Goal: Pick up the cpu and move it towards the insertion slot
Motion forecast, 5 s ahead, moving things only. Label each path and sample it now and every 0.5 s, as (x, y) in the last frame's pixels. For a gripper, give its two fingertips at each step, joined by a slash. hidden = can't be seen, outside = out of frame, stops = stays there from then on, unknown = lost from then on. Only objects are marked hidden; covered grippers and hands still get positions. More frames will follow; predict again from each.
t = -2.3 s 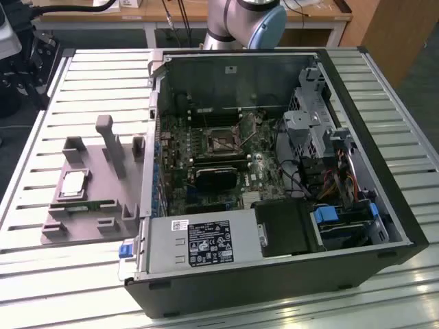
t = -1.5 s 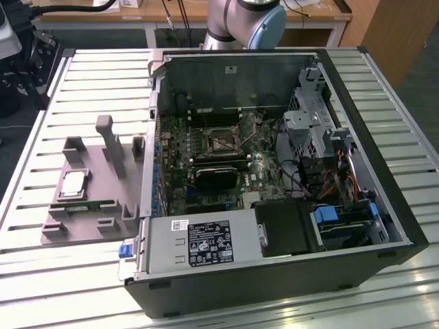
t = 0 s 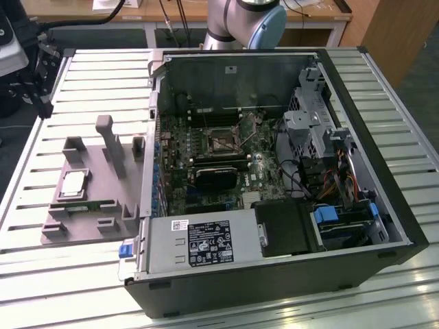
black two-finger gripper: (43, 118)/(48, 117) (44, 123)/(50, 123) (46, 128)/(52, 128) (48, 133)/(54, 132) (50, 138)/(55, 137) (51, 143)/(57, 142) (53, 148)/(59, 147) (55, 153)/(60, 152) (57, 158)/(62, 157) (59, 163)/(64, 162) (60, 167)/(66, 166)

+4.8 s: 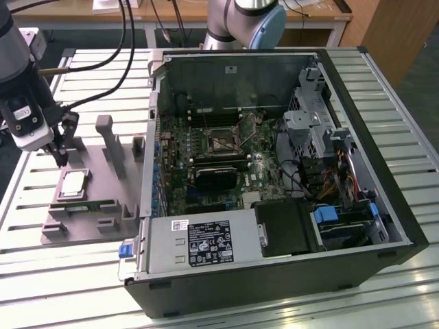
black two-finger gripper: (60, 166)/(65, 164) (61, 169)/(66, 168) (63, 173)/(68, 171) (64, 176)/(69, 175) (65, 179)/(70, 178) (66, 181)/(71, 181) (67, 183)/(72, 182) (67, 184)/(72, 183) (67, 184)/(71, 184) (67, 184)/(71, 184) (63, 184)/(75, 183)

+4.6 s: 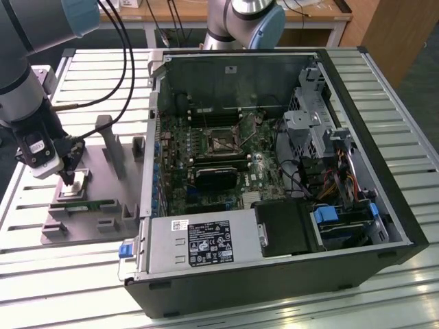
black two-finger gripper: (67, 184)/(71, 184) (63, 184)/(76, 183) (58, 184)/(81, 183) (55, 185)/(85, 183) (55, 185)/(86, 184) (56, 186)/(86, 184) stops

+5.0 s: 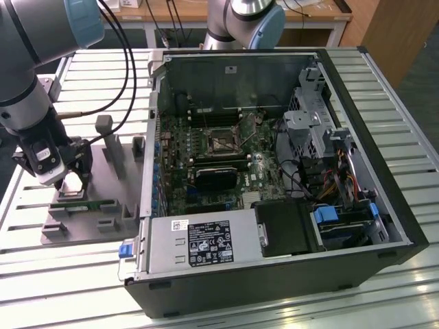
silver square CPU: (73, 183) (73, 183) (72, 182) (71, 180) (67, 174) (64, 169) (60, 163) (56, 156) (52, 148) (47, 139) (42, 130)
black two-finger gripper: (58, 188)/(86, 186) (60, 188)/(85, 186) (60, 187)/(84, 185) (59, 186)/(83, 184) (55, 180)/(80, 178) (52, 175)/(77, 172) (48, 169)/(73, 167) (44, 162)/(69, 160) (39, 154)/(65, 152) (34, 146)/(61, 143) (28, 137)/(56, 134)

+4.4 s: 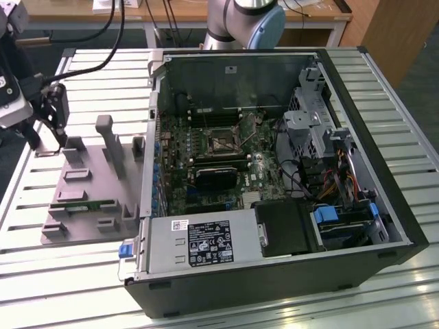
silver square CPU: (48, 141) (43, 132) (37, 123) (32, 114) (26, 105) (21, 96) (18, 91) (17, 90) (25, 89) (37, 89) (50, 88)
black two-finger gripper: (35, 148)/(62, 145) (29, 139)/(57, 136) (23, 130)/(52, 127) (17, 121)/(47, 117) (11, 112)/(43, 108) (5, 102)/(37, 98) (2, 97)/(35, 93) (1, 96)/(34, 92) (9, 95)/(43, 92) (21, 95)/(54, 92) (34, 95)/(67, 91)

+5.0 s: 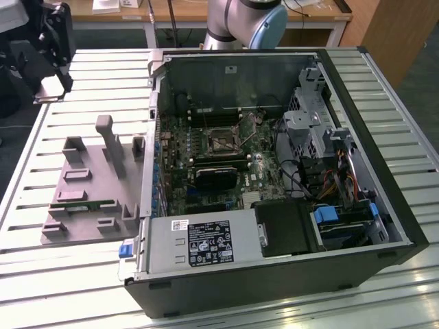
silver square CPU: (50, 88) (64, 88) (79, 87) (93, 86) (107, 86) (121, 85) (134, 85) (148, 84) (161, 83) (174, 83) (187, 83)
black two-finger gripper: (34, 95)/(67, 91) (49, 94)/(81, 91) (64, 93)/(95, 90) (78, 93)/(109, 89) (93, 92)/(123, 89) (106, 92)/(136, 88) (120, 91)/(150, 88) (133, 91)/(163, 87) (147, 90)/(176, 87) (160, 89)/(189, 86) (173, 89)/(202, 86)

